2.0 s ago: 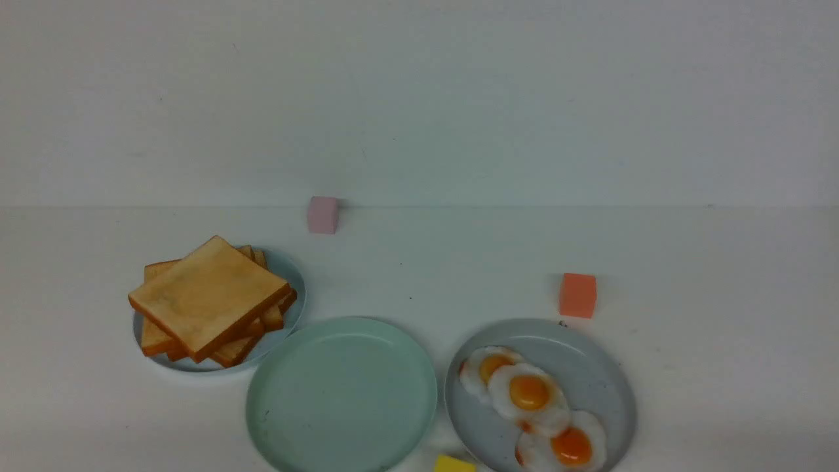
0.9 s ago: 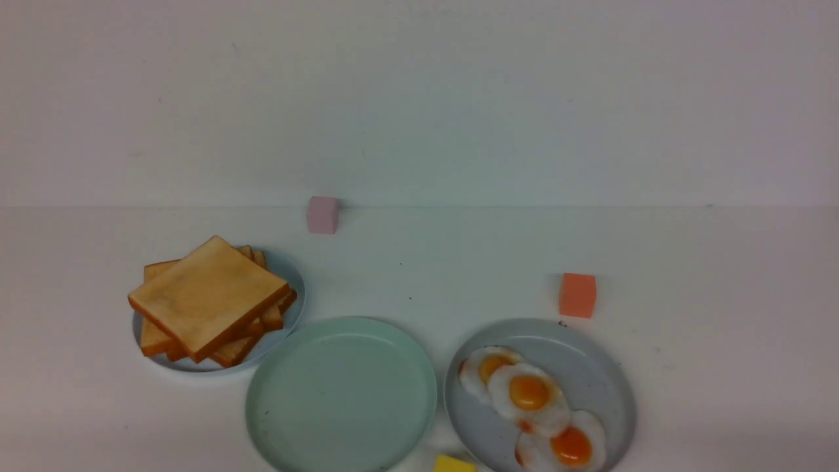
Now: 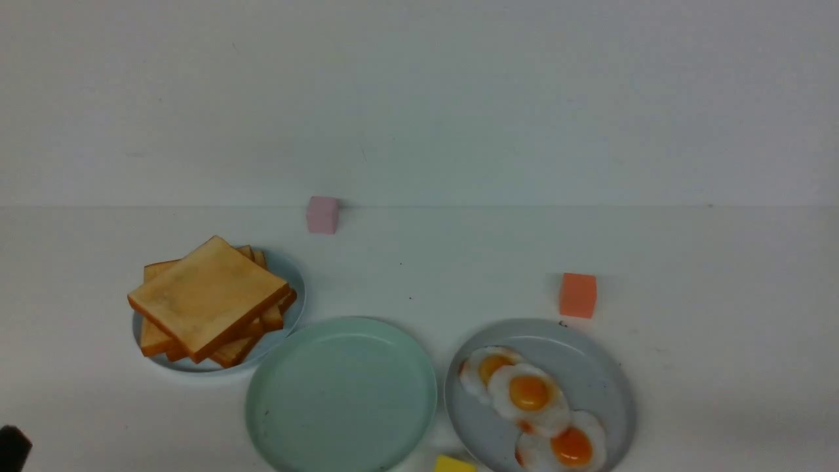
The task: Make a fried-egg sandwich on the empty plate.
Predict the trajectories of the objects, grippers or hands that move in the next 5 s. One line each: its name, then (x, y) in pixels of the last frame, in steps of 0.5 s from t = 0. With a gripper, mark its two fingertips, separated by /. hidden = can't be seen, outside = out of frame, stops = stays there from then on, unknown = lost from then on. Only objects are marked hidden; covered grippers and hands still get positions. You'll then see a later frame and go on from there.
toast slice: (210, 296) (210, 296) (210, 296) (210, 296) (210, 296) (214, 295) (220, 273) (236, 265) (277, 316) (317, 367) (341, 397)
robot's left gripper: outside/(13, 449) outside (42, 252)/(74, 237) (84, 269)/(111, 250) (135, 300)/(164, 266) (145, 318)/(170, 283) (162, 296)/(165, 291) (235, 265)/(239, 262) (312, 348)/(318, 346) (255, 293)/(294, 289) (343, 377)/(387, 398)
robot's right gripper: outside outside outside (724, 348)/(754, 349) (666, 374)/(692, 370) (657, 370)/(683, 369) (658, 376)/(683, 374) (661, 382)/(687, 379) (640, 414)/(666, 411) (595, 367)/(628, 366) (575, 381)/(599, 376)

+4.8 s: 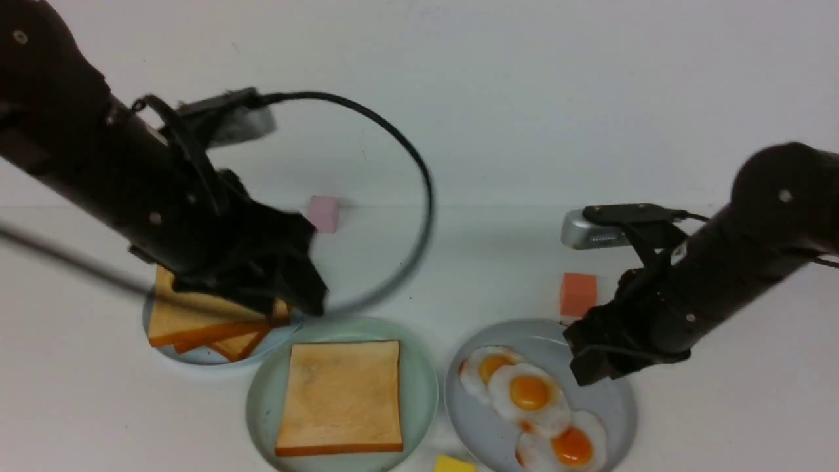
toast slice: (208, 294) (208, 294) (208, 294) (208, 294) (208, 294) (208, 294) (208, 294) (208, 294) (208, 294) (209, 294) (218, 275)
fried egg: (528, 399) (528, 399) (525, 377) (492, 362) (345, 378) (346, 383) stops
robot's left gripper: (279, 302)/(322, 303) (393, 439)/(425, 471) (404, 444)/(415, 454) (250, 407)/(263, 414) (216, 467)/(231, 469) (228, 452)/(244, 453) (196, 372)/(213, 371) (129, 296)/(147, 279) (151, 297)/(174, 268) (154, 301)/(175, 277) (171, 283)/(172, 282)
robot's right gripper: (575, 375)/(604, 368) (547, 374)/(567, 375) (543, 387)/(547, 387) (521, 320)/(524, 320) (365, 354)/(369, 353) (401, 319)/(436, 307) (511, 307)/(546, 303) (455, 223)/(462, 218) (460, 334)/(460, 334) (458, 338)/(459, 337) (463, 348)/(463, 347)

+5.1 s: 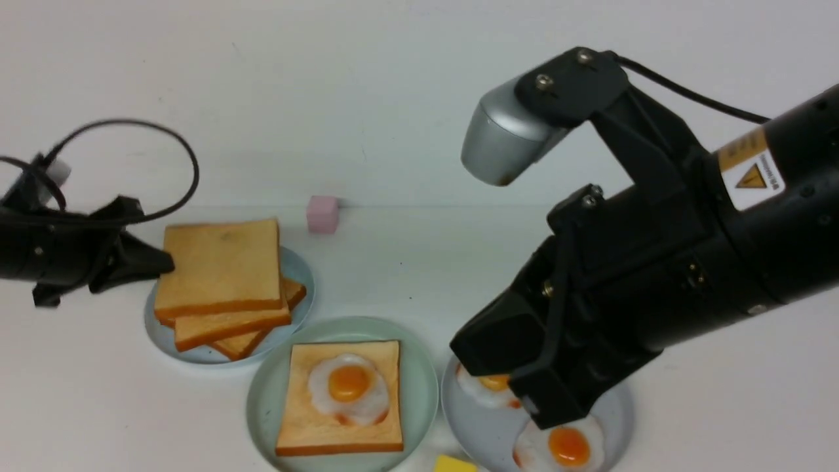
toast slice: (220, 270) (330, 378) (339, 378) stops
robot's left gripper: (171, 264)/(171, 264) (279, 356)/(280, 356) (285, 367)/(306, 358) (224, 336)/(277, 328) (201, 450)/(201, 450) outside outside outside stops
robot's right gripper: (464, 352)/(465, 351) (466, 352)/(468, 350) (469, 359)/(472, 355) (673, 338)/(679, 333) outside outside outside outside outside outside outside

